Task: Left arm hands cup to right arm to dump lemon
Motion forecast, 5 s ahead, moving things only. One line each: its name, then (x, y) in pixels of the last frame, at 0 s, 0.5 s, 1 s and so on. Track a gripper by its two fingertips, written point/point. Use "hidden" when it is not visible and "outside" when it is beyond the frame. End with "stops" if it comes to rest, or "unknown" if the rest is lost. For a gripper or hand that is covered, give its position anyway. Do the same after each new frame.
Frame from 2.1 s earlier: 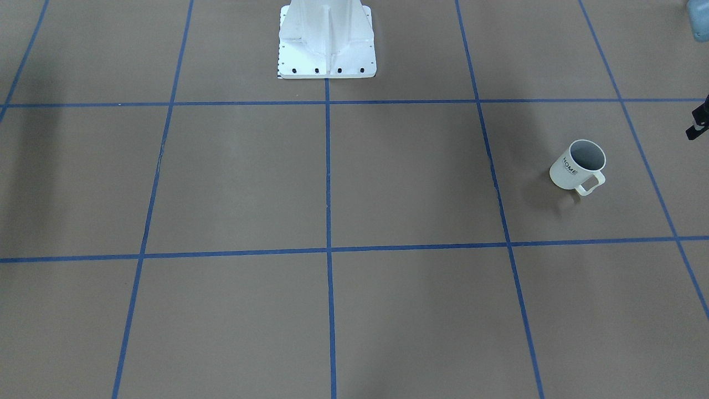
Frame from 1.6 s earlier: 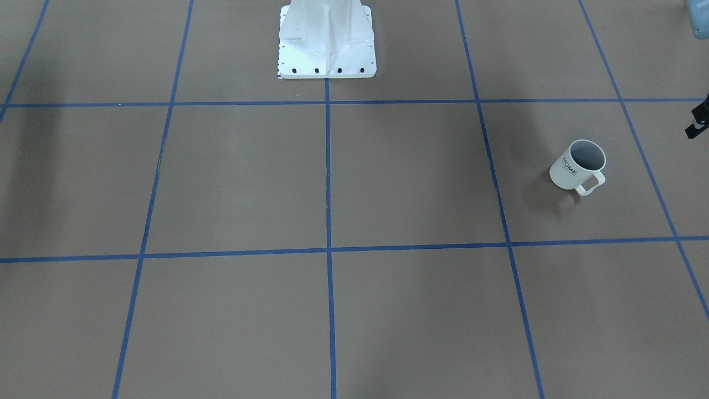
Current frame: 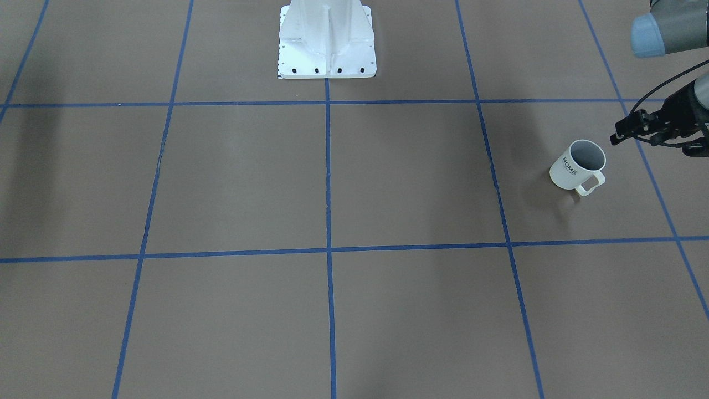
white mug: (577, 166) (577, 166) (577, 166) (577, 166) (576, 166) (575, 165) (542, 163) (504, 161) (466, 161) (427, 168) (405, 183)
yellow-green lemon: hidden hidden hidden hidden hidden hidden hidden hidden hidden (424, 174) (402, 189)
robot's left gripper: (649, 143)/(612, 141) (639, 147)/(603, 147) (633, 151)/(598, 152) (620, 153)/(586, 153) (613, 154)/(588, 155) (597, 156)/(595, 156) (580, 150)/(579, 150) (539, 148)/(537, 148) (484, 147)/(483, 148) (445, 152)/(444, 152) (426, 164)/(424, 165)
robot's right gripper: outside outside outside outside outside outside outside outside outside (49, 181)/outside (130, 188)/(82, 212)

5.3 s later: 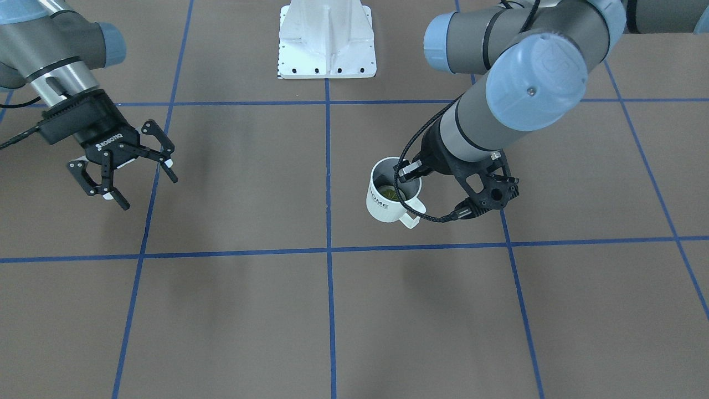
white mug: (393, 191) (375, 193) (357, 196) (342, 194) (331, 186) (320, 177) (311, 170) (307, 165) (303, 159) (300, 154) (296, 148)
yellow-green lemon: (390, 196) (373, 199) (355, 202) (341, 200) (331, 192) (321, 183) (312, 176) (309, 171) (305, 166) (302, 160) (298, 154)
robot's left gripper: (413, 173)/(411, 174) (391, 182)/(390, 183) (377, 183)/(375, 184) (356, 173)/(355, 174) (340, 161)/(338, 163) (331, 154)/(329, 155) (328, 150)/(326, 151) (322, 145)/(321, 146) (319, 139)/(318, 140) (315, 134)/(314, 135) (309, 125)/(308, 126)
robot's right gripper: (174, 183)/(129, 208) (251, 165)/(211, 188) (288, 150)/(251, 171) (309, 143)/(269, 166) (314, 140)/(271, 159) (321, 145)/(278, 163) stops

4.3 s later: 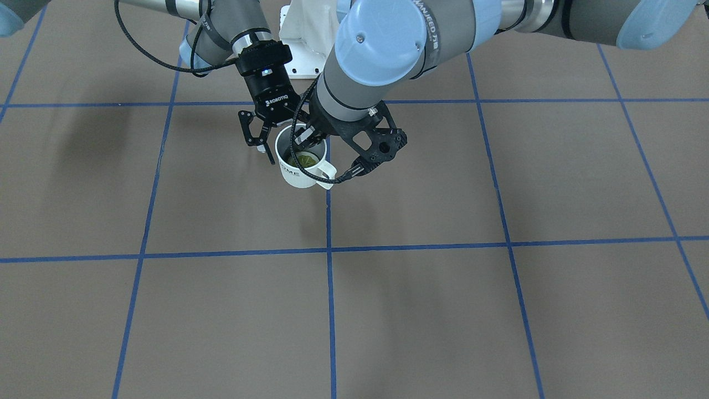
white mug: (301, 156) (297, 150) (294, 145) (292, 143) (279, 144) (235, 149) (190, 153) (132, 155) (59, 154) hidden hidden
yellow-green lemon: (304, 163) (300, 157) (296, 150) (295, 149) (282, 150) (239, 155) (196, 160) (173, 163) hidden hidden hidden
robot's left gripper: (318, 137)/(316, 138) (312, 129)/(310, 130) (308, 123)/(307, 124) (308, 123)/(306, 124) (321, 112)/(294, 129) (334, 99)/(292, 124) (341, 104)/(299, 129) (346, 109)/(305, 134) (347, 110)/(307, 136) stops
robot's right gripper: (320, 148)/(276, 164) (320, 148)/(276, 164) (320, 148)/(275, 165) (318, 150)/(276, 166) (317, 151)/(278, 166) (308, 151)/(268, 165) (242, 161)/(199, 175) (158, 170)/(114, 182) (92, 168)/(48, 178) (39, 165)/outside outside

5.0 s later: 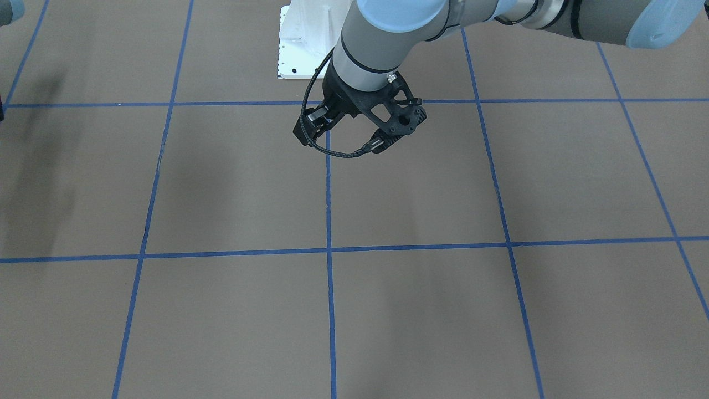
robot's left gripper: (349, 115)/(309, 140) (346, 114)/(307, 140) (344, 113)/(305, 138) (342, 111)/(303, 137) (341, 108)/(302, 134) (341, 107)/(302, 133) (342, 108)/(303, 134) (341, 108)/(302, 134) (341, 108)/(301, 134) stops

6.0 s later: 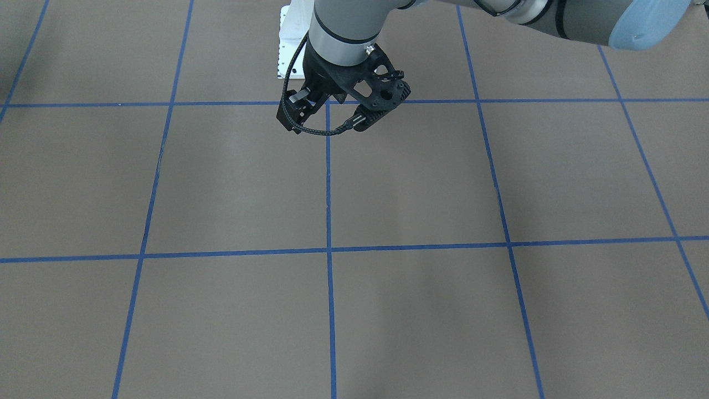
white mug: hidden hidden hidden hidden hidden hidden (126, 223) (165, 208) (217, 187) (256, 173) (277, 166)
robot's left gripper: (336, 101)/(296, 128) (337, 102)/(297, 129) (338, 103)/(297, 129) (340, 104)/(299, 131) (345, 110)/(304, 135) (356, 119)/(312, 144) (372, 135)/(327, 160) (389, 148)/(343, 174) (395, 153)/(350, 181) stops
robot's right gripper: outside outside outside outside outside outside (134, 237)/(98, 240) (226, 216)/(182, 222) (264, 195)/(220, 203) (292, 185)/(249, 192) (306, 179)/(264, 186)

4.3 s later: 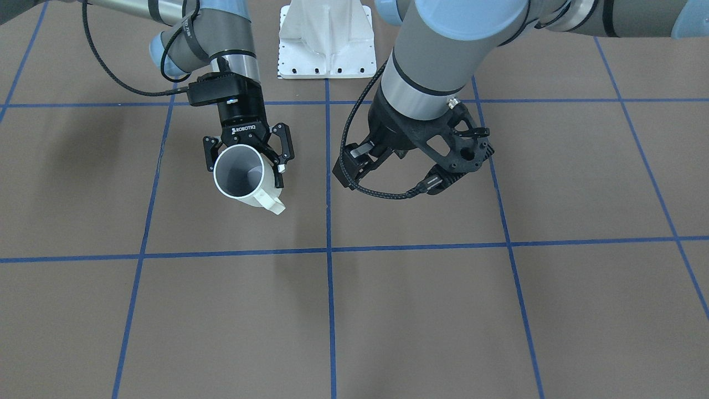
white mug: (246, 176) (267, 169) (289, 163) (298, 160) (303, 159) (305, 159) (305, 160) (305, 159) stops
robot's left gripper: (395, 155)/(350, 183) (395, 157)/(350, 185) (393, 158)/(349, 186) (382, 155)/(336, 182) (366, 140)/(320, 164) (353, 130)/(313, 149) (351, 131)/(317, 149) (347, 132)/(316, 147) (342, 131)/(314, 145) (333, 135)/(320, 141) (326, 137)/(325, 138)
robot's right gripper: (278, 189)/(235, 196) (301, 180)/(259, 187) (314, 176)/(272, 182) (325, 171)/(283, 177) (327, 171)/(284, 177) (327, 172)/(284, 179) (326, 172)/(283, 178) (327, 171)/(284, 178) (328, 170)/(285, 177) (330, 168)/(286, 175) (337, 161)/(288, 170)

